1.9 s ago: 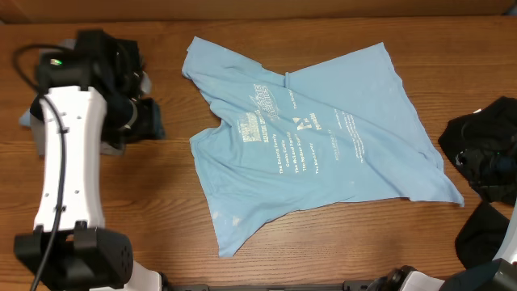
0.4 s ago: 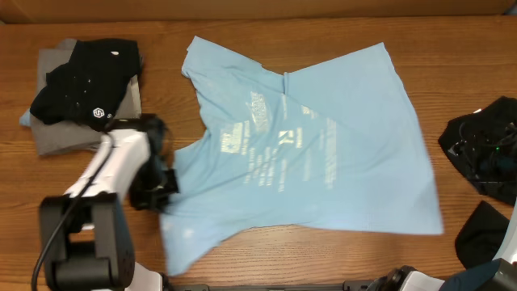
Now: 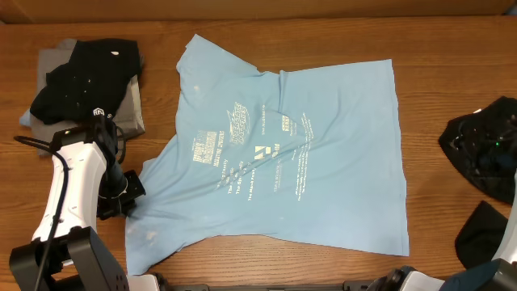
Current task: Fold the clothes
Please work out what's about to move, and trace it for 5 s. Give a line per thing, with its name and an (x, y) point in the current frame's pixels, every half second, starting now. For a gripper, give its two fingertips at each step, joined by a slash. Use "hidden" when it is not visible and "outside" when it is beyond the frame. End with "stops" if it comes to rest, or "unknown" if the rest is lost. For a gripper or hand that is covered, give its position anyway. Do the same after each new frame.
light blue T-shirt: (273, 158) (254, 162) (253, 162) (253, 162) (255, 162) (284, 158) (284, 158) (284, 158) (284, 158) (274, 161) (270, 162)
robot's left gripper: (126, 214)/(127, 214) (103, 224)/(103, 224) (97, 223)/(117, 207) (121, 181)/(139, 170) (146, 157)/(164, 152) (172, 130)/(190, 134) (181, 148)/(183, 149) (153, 160)/(177, 158) (164, 163)/(165, 163) (143, 160)/(144, 160) (122, 163)/(144, 158)
robot's right gripper: (448, 141)/(465, 164) (414, 125)/(434, 142) (382, 138)/(399, 149) (373, 139)/(389, 148) (384, 147)/(384, 147) (411, 136)/(421, 144) (421, 118)/(434, 128) (419, 118)/(436, 132) (417, 123)/(434, 137) stops

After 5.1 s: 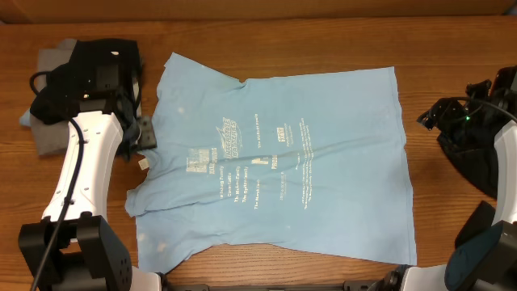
light blue T-shirt: (270, 162) (270, 162) (270, 162) (271, 161) (272, 159) (273, 158) (274, 156) stops
robot's left gripper: (126, 147)/(147, 142) (179, 124)/(180, 124) (193, 118)/(193, 118) (203, 87)/(203, 87) (203, 69)/(209, 66) (207, 91)/(212, 90) (195, 130)/(198, 129) (196, 107)/(202, 106) (190, 68)/(203, 67) (162, 66)/(179, 66) (166, 98)/(170, 98)
robot's right gripper: (416, 121)/(436, 138) (402, 124)/(417, 133) (383, 120)/(387, 123) (394, 113)/(397, 116) (392, 99)/(402, 107) (390, 112)/(404, 121) (375, 130)/(389, 140) (374, 115)/(385, 125) (381, 101)/(395, 115) (409, 84)/(431, 100) (398, 114)/(420, 130)

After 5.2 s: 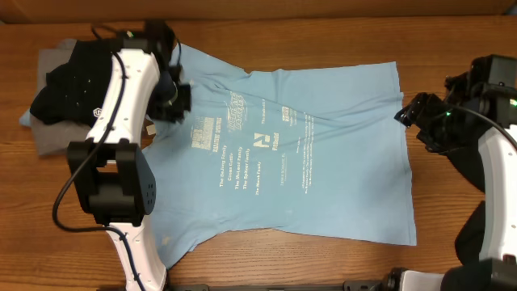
light blue T-shirt: (275, 154) (275, 154) (275, 154) (274, 154) (274, 154) (274, 154) (274, 154) (274, 154) (274, 154) (268, 157) (262, 161)
robot's left gripper: (176, 123)/(181, 122) (186, 144)/(192, 143) (188, 163)/(188, 163) (170, 176)/(191, 170) (138, 167)/(162, 158) (159, 184)/(159, 184) (139, 208)/(139, 208) (120, 184)/(139, 174) (127, 186)/(145, 177) (131, 200)/(131, 200) (119, 213)/(124, 209)
robot's right gripper: (394, 120)/(416, 136) (393, 114)/(414, 131) (396, 116)/(420, 133) (391, 137)/(418, 154) (396, 154)/(422, 171) (396, 169)/(410, 179) (415, 192)/(422, 197) (407, 165)/(424, 179) (396, 171)/(413, 186) (405, 194)/(410, 199) (415, 199)/(428, 211)

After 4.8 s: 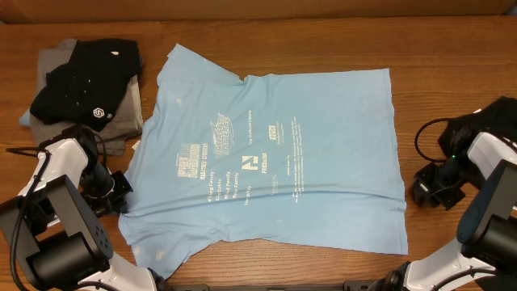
robot's left gripper: (121, 211)/(121, 211) (109, 186)/(120, 180) (148, 78)/(159, 77) (162, 61)/(188, 59) (173, 68)/(194, 66) (174, 68)/(188, 67) (187, 61)/(187, 61) (186, 74)/(186, 74) (166, 84)/(185, 83) (173, 50)/(193, 52) (188, 72)/(195, 72)
robot's right gripper: (416, 203)/(420, 206) (423, 159)/(438, 174) (405, 69)/(422, 79) (386, 76)/(404, 90) (385, 81)/(403, 95) (384, 82)/(402, 96) (384, 85)/(402, 98) (384, 87)/(402, 100) stops

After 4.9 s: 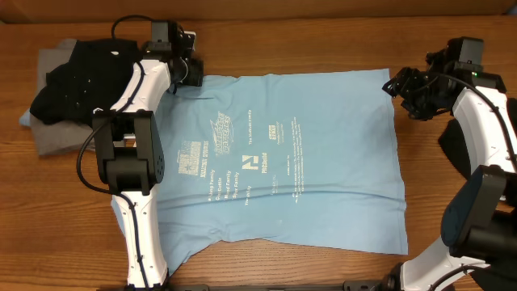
robot's left gripper: (183, 70)/(200, 72) (196, 66)/(196, 66) (209, 103)/(210, 103) (195, 84)/(212, 82) (195, 82)/(209, 82) (195, 84)/(210, 84) (202, 79)/(202, 79) (192, 47)/(192, 47) (187, 56)/(187, 56) (186, 60)/(187, 60) (186, 61)/(187, 61)
robot's right gripper: (383, 89)/(401, 103) (382, 92)/(401, 106) (382, 94)/(401, 108) (382, 93)/(401, 107) (383, 91)/(401, 105) (383, 91)/(401, 105) (384, 86)/(402, 100) (393, 48)/(414, 59) (377, 62)/(395, 72) (376, 71)/(395, 80) (373, 75)/(381, 79)

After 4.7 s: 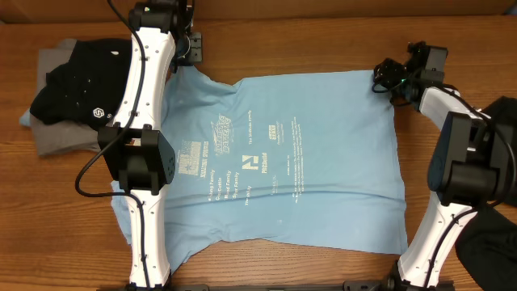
robot's left gripper: (186, 60)/(187, 60) (186, 61)/(187, 61) (181, 54)/(181, 54) (165, 63)/(166, 63) (167, 52)/(167, 52) (174, 52)/(174, 52) (174, 52)/(174, 52) (174, 52)/(175, 52) (175, 53)/(175, 52) (175, 57)/(175, 57) (169, 78)/(169, 78)
robot's right gripper: (374, 71)/(393, 80) (378, 79)/(381, 80) (410, 63)/(412, 64) (417, 79)/(421, 81) (392, 53)/(407, 60) (376, 69)/(392, 75) (370, 69)/(384, 74) (372, 72)/(379, 75) (389, 67)/(389, 67) (408, 64)/(408, 64) (400, 84)/(400, 84)

